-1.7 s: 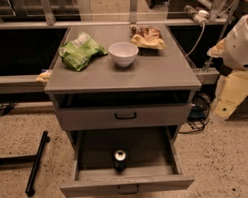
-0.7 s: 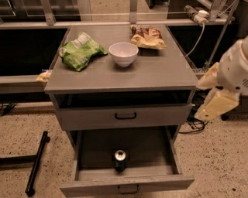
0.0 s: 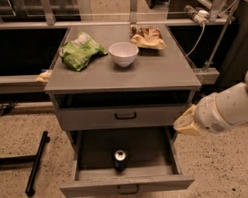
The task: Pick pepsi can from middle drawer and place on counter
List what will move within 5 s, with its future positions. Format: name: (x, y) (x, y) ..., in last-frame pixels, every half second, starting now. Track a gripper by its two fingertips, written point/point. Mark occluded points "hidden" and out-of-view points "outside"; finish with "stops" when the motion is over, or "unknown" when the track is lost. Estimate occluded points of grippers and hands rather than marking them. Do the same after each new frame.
robot gripper: (175, 129)/(175, 124) (167, 135)/(167, 131) (161, 142)/(161, 139) (157, 149)/(157, 146) (149, 154)/(150, 151) (143, 156)/(143, 153) (142, 157)/(142, 154) (140, 157)/(140, 154) (138, 165)/(140, 147) (136, 172)/(138, 139) (131, 172)/(133, 138)

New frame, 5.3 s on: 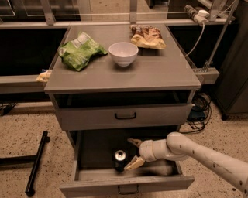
blue pepsi can: (120, 161) (120, 161) (120, 161) (121, 160) (122, 160) (134, 156) (145, 153) (152, 139) (151, 136) (156, 123) (164, 94)
robot gripper: (125, 169)/(128, 140) (121, 170)/(124, 141) (119, 171)/(120, 143) (118, 167)/(119, 147) (118, 164)/(119, 150) (129, 161)/(131, 146) (140, 159)/(143, 143) (146, 144)/(149, 128) (145, 142)/(148, 125) (149, 129)/(152, 112) (157, 101)/(161, 80)

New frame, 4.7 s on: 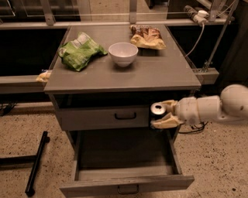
blue pepsi can: (158, 117) (167, 83) (170, 68) (169, 63) (164, 59) (162, 58) (162, 62) (161, 65) stops
robot gripper: (151, 123)/(154, 105) (160, 89)/(164, 68) (162, 74)/(167, 52) (160, 68)/(166, 47) (156, 63)/(162, 44) (154, 61)/(160, 43) (154, 64)/(160, 48) (154, 67)/(160, 52) (153, 67)/(160, 52) (154, 67)/(160, 52) (155, 73)/(161, 49)

